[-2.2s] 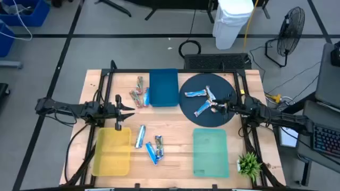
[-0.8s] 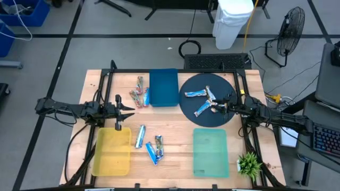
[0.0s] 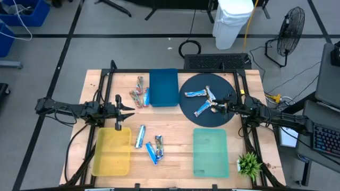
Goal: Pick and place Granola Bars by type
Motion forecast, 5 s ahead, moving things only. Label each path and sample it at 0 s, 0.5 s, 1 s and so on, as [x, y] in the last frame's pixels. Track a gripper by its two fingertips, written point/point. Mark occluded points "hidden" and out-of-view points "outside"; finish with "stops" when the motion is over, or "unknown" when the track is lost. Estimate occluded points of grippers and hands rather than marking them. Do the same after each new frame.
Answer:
robot's right gripper: [211, 106]/[212, 103] [211, 106]/[212, 103] [211, 106]/[212, 103] [211, 107]/[212, 102] [211, 106]/[212, 102] [211, 102]/[211, 102] [215, 102]/[215, 102] [214, 109]/[216, 107] [212, 114]/[216, 106] [213, 116]/[217, 109] [215, 111]/[215, 110]

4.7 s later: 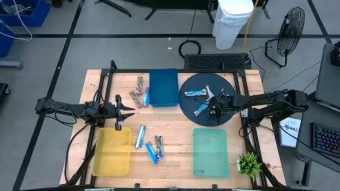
brown granola bar: hidden [213, 110] [207, 124] [204, 140] [202, 148] stops
silver and blue granola bar: [211, 95] [211, 95] [211, 95] [211, 95] [211, 95] [211, 95] [211, 95] [211, 95] [210, 95] [203, 94] [195, 108]
blue granola bar: [203, 108] [203, 108] [203, 108] [203, 108] [203, 108] [203, 108] [203, 108] [203, 108] [201, 109] [200, 109] [198, 117]
robot's right gripper: [214, 115]/[217, 109] [213, 111]/[213, 111] [205, 129]/[205, 129] [207, 151]/[207, 150] [202, 150]/[202, 146] [196, 131]/[196, 125] [211, 96]/[215, 92] [212, 100]/[217, 97] [210, 103]/[214, 101] [207, 101]/[207, 101] [200, 112]/[200, 112]

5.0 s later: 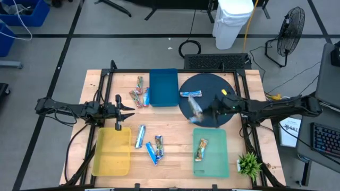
silver and blue granola bar: [195, 108] [202, 136] [207, 139] [207, 141] [214, 144] stops
blue granola bar: [198, 117] [201, 120] [201, 120] [201, 120] [201, 120] [201, 120] [201, 120] [201, 120] [201, 119] [204, 124] [205, 132]
robot's right gripper: [200, 112]/[200, 112] [209, 140]/[209, 140] [214, 143]/[214, 143] [211, 144]/[210, 142] [204, 137]/[202, 131] [200, 118]/[201, 113] [199, 120]/[200, 114] [199, 119]/[200, 117] [200, 115]/[200, 114] [203, 126]/[203, 126] [208, 141]/[208, 141]

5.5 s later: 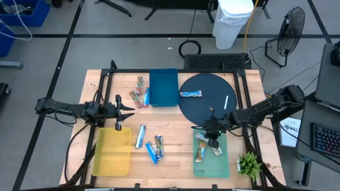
blue granola bar: [191, 94] [191, 94] [191, 94] [191, 94] [191, 94] [191, 94] [191, 93] [190, 93] [189, 98] [189, 102] [198, 98]
robot's right gripper: [205, 137]/[205, 137] [202, 134]/[202, 133] [199, 138]/[199, 133] [192, 111]/[193, 105] [196, 90]/[198, 85] [193, 96]/[196, 90] [195, 94]/[198, 88] [196, 98]/[198, 93] [195, 99]/[195, 99] [193, 104]/[193, 104] [208, 101]/[208, 101]

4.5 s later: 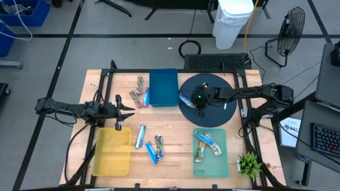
blue granola bar: [189, 102] [198, 98] [201, 101] stops
robot's right gripper: [193, 104]/[193, 104] [208, 101]/[208, 101] [211, 108]/[211, 108] [205, 105]/[206, 103] [198, 103]/[199, 100] [192, 109]/[192, 105] [202, 105]/[203, 101] [207, 103]/[207, 99] [207, 102]/[208, 98] [207, 102]/[208, 98] [201, 93]/[202, 90]

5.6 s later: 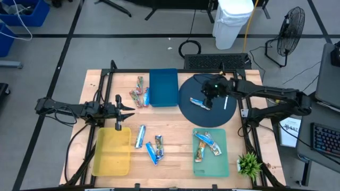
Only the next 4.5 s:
robot's right gripper: [202, 91]/[202, 91] [203, 99]/[203, 99] [201, 101]/[201, 101] [203, 102]/[203, 102] [201, 102]/[202, 99] [201, 106]/[203, 101] [200, 106]/[202, 102] [202, 107]/[203, 103] stops

